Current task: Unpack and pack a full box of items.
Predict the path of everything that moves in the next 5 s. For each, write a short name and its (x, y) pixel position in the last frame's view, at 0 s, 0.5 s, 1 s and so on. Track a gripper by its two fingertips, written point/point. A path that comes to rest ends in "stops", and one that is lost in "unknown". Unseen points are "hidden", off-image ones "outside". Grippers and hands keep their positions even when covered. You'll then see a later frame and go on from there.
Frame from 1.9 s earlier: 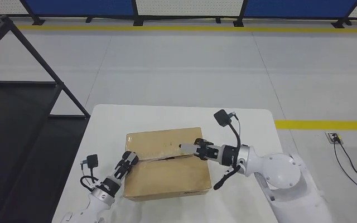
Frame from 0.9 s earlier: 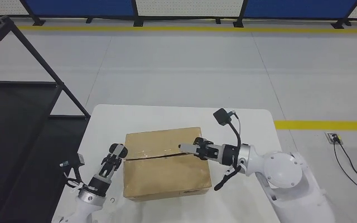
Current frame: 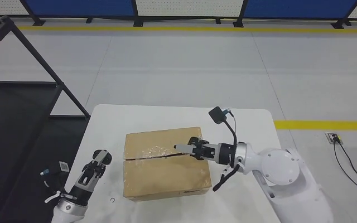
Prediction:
clear tape strip: (156, 152) (150, 150) (141, 149) (125, 153) (109, 143) (114, 146) (116, 152) (116, 153) (115, 153) stops
robot's left gripper: (106, 149)/(106, 149) (112, 151)/(112, 151) (105, 151)/(104, 150) (96, 151)/(96, 151) (91, 152)/(91, 152) (79, 150)/(79, 150) (89, 149)/(89, 149) (93, 149)/(93, 149) (100, 145)/(100, 145) (93, 147)/(93, 147) (96, 145)/(95, 145)
robot's right gripper: (175, 148)/(189, 145) (164, 144)/(170, 138) (147, 135)/(150, 129) (107, 134)/(117, 124) (81, 132)/(97, 121) (86, 128)/(102, 125) (96, 142)/(109, 137) (116, 139)/(121, 139) (117, 149)/(119, 144) (96, 144)/(103, 141) (108, 148)/(110, 142)

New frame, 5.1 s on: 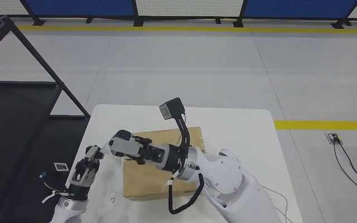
clear tape strip: (113, 152) (121, 150) (124, 149) (133, 149) (141, 151) (151, 153) (138, 152) (125, 151) (115, 149) (109, 148) (104, 147)
robot's left gripper: (96, 145)/(96, 145) (99, 144)/(99, 144) (107, 144)/(107, 144) (125, 147)/(125, 147) (128, 147)/(128, 147) (129, 148)/(129, 148) (120, 142)/(120, 142) (101, 146)/(101, 146) (105, 151)/(104, 151) (108, 152)/(107, 152) (102, 149)/(102, 149)
robot's right gripper: (115, 145)/(115, 140) (136, 139)/(129, 138) (136, 139)/(129, 140) (145, 132)/(139, 138) (155, 136)/(147, 141) (167, 138)/(160, 146) (170, 146)/(159, 147) (146, 141)/(136, 138) (130, 141)/(120, 133) (121, 152)/(111, 136) (121, 157)/(109, 135)

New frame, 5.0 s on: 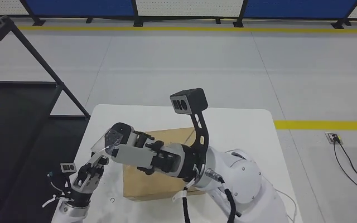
clear tape strip: (104, 147) (100, 144) (90, 146) (99, 142) (116, 141) (134, 145) (151, 150) (153, 155) (152, 156) (144, 161) (151, 154)
robot's left gripper: (102, 149)/(102, 149) (118, 158)/(101, 159) (121, 155)/(95, 162) (117, 153)/(113, 153) (106, 155)/(106, 155) (106, 151)/(106, 151) (116, 152)/(116, 152) (115, 155)/(115, 155) (117, 155)/(117, 155) (115, 154)/(115, 154) (131, 140)/(131, 139)
robot's right gripper: (121, 157)/(109, 135) (116, 147)/(106, 130) (102, 148)/(96, 132) (112, 141)/(102, 127) (132, 130)/(121, 126) (170, 125)/(162, 136) (194, 120)/(185, 139) (188, 131)/(185, 151) (188, 129)/(186, 149) (190, 129)/(185, 147) (188, 133)/(181, 144)

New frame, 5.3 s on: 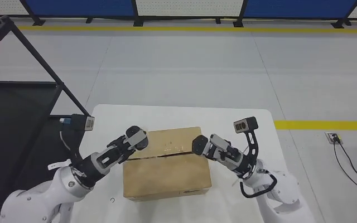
clear tape strip: (157, 147) (157, 142) (170, 140) (185, 138) (190, 132) (199, 130) (213, 131) (228, 134) (232, 135) (221, 133) (190, 134)
robot's left gripper: (146, 131)/(146, 131) (154, 117)/(154, 117) (174, 119)/(174, 119) (186, 114)/(186, 114) (195, 109)/(195, 109) (206, 109)/(206, 109) (219, 102)/(219, 102) (239, 105)/(239, 105) (239, 107)/(239, 107) (232, 107)/(232, 107) (166, 112)/(166, 112)
robot's right gripper: (213, 137)/(193, 142) (217, 162)/(198, 164) (209, 174)/(188, 174) (222, 166)/(198, 166) (252, 168)/(220, 163) (256, 169)/(223, 164) (236, 161)/(207, 166) (243, 157)/(205, 162) (232, 154)/(219, 156) (225, 153)/(224, 153) (217, 151)/(217, 151)

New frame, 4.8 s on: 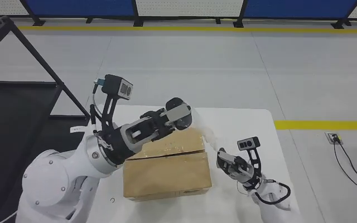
clear tape strip: (204, 129) (171, 142) (165, 151) (160, 160) (158, 159) (158, 159) (156, 159) (156, 160) (155, 160) (157, 160) (158, 160)
robot's left gripper: (190, 106)/(190, 106) (135, 123)/(135, 123) (121, 146)/(121, 146) (121, 153)/(121, 153) (122, 156)/(122, 156) (120, 156)/(120, 155) (118, 156)/(116, 154) (115, 156)/(113, 153) (116, 157)/(114, 155) (137, 170)/(135, 168) (132, 156)/(131, 152)
robot's right gripper: (217, 152)/(217, 152) (209, 156)/(209, 156) (197, 158)/(197, 158) (193, 161)/(193, 161) (191, 160)/(191, 160) (191, 159)/(191, 159) (190, 159)/(190, 159) (191, 159)/(191, 159) (189, 159)/(189, 159) stops

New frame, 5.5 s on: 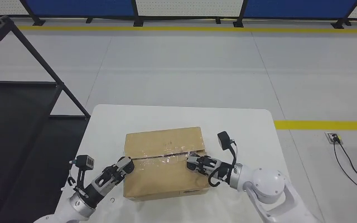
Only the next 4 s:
robot's left gripper: (131, 159)/(129, 156) (135, 155)/(134, 151) (137, 154)/(136, 151) (138, 153)/(137, 151) (136, 150)/(135, 148) (111, 142)/(108, 140) (98, 144)/(95, 143) (95, 147)/(92, 146) (103, 149)/(101, 149)
robot's right gripper: (186, 158)/(186, 158) (186, 159)/(186, 159) (186, 160)/(186, 160) (186, 152)/(196, 167) (190, 147)/(199, 159) (184, 143)/(188, 146) (160, 155)/(160, 155) (154, 157)/(154, 157) (169, 156)/(169, 156)

